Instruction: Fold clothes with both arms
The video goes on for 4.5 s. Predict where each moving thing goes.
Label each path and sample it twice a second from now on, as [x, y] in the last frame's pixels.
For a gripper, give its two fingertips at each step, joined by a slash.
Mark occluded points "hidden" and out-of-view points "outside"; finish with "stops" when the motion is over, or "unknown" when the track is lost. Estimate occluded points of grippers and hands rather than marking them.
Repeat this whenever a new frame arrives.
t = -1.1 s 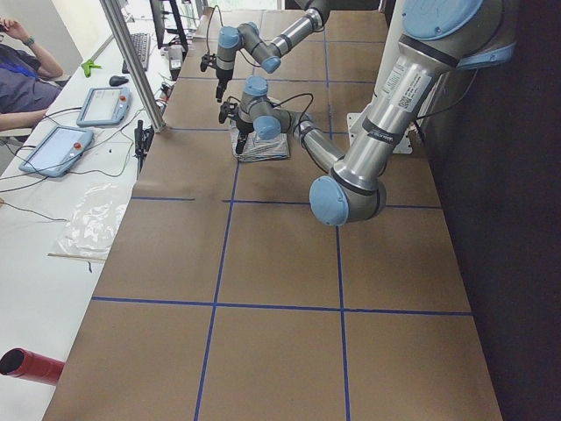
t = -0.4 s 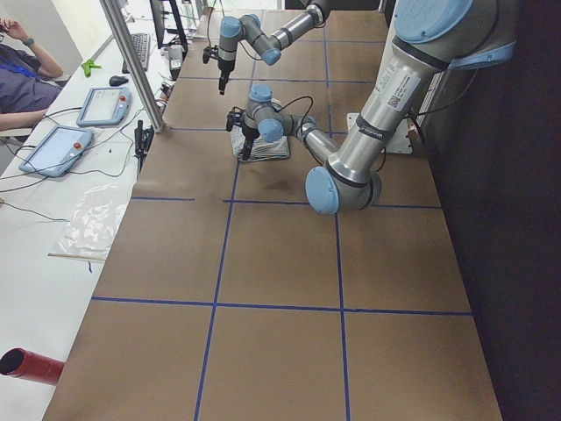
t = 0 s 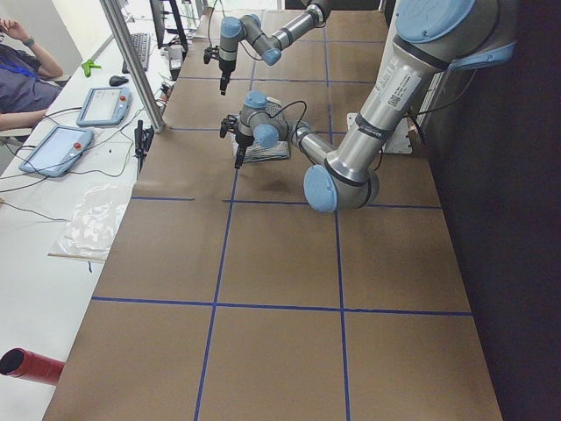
robot's left gripper: [237, 168]/[241, 154] [208, 176]/[215, 162] [197, 181]/[212, 166] [191, 203]/[212, 187] [212, 259]/[229, 235] [248, 297]/[258, 266] [271, 306]/[277, 274] stops
robot's right gripper: [224, 95]/[228, 83] [226, 92]/[229, 81] [237, 63]/[237, 54] [261, 26]/[258, 18] [290, 14]/[289, 7] [293, 10]/[294, 3] [297, 6]/outside stops

